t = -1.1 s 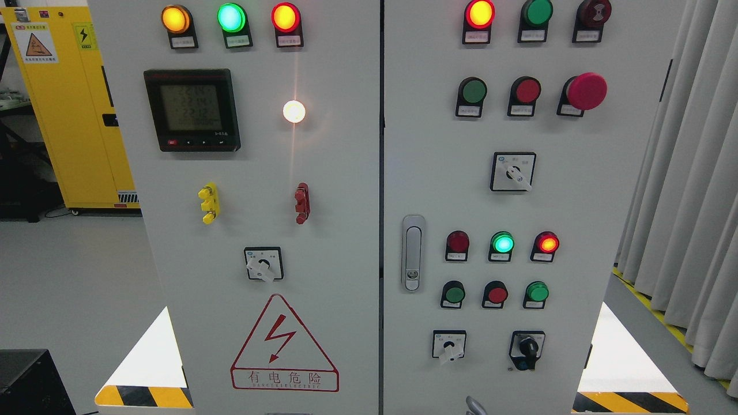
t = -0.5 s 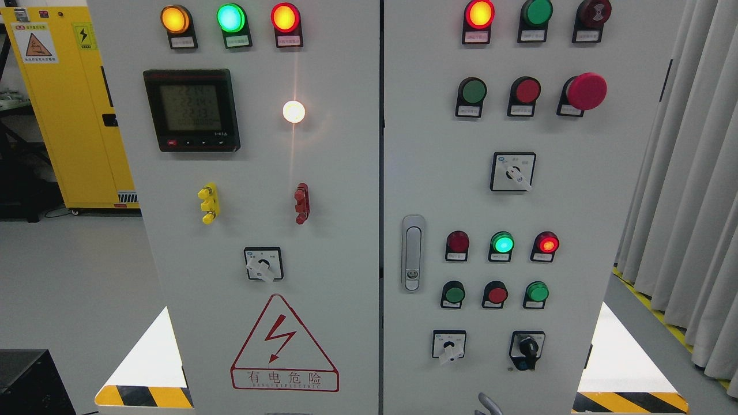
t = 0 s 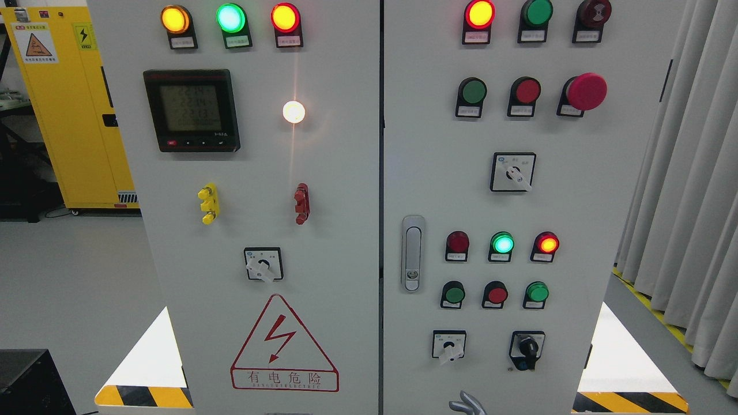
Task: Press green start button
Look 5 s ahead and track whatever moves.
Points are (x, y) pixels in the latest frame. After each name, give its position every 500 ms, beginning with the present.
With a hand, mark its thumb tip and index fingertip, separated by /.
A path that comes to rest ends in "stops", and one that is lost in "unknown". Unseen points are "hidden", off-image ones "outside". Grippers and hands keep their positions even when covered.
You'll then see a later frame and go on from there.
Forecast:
robot hand: (452, 414)/(462, 393) (450, 409)/(461, 356) (457, 388)/(469, 323) (461, 368)/(470, 305) (456, 363)/(463, 302) (451, 357)/(455, 299) stops

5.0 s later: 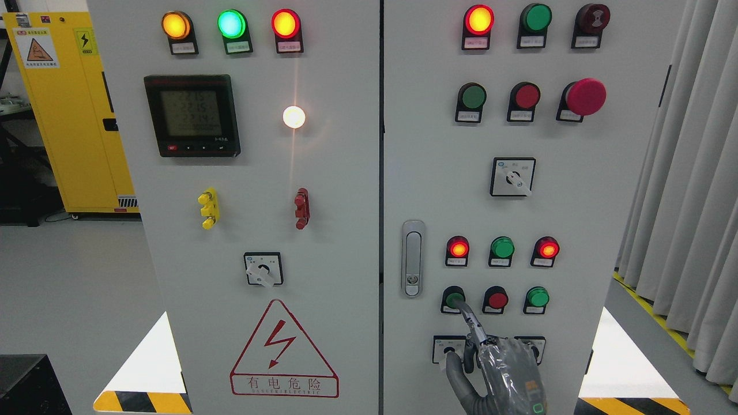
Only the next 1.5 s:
robot hand: (451, 352)/(454, 300) (461, 365)/(469, 311) (472, 378)/(483, 322) (482, 392)/(497, 333)

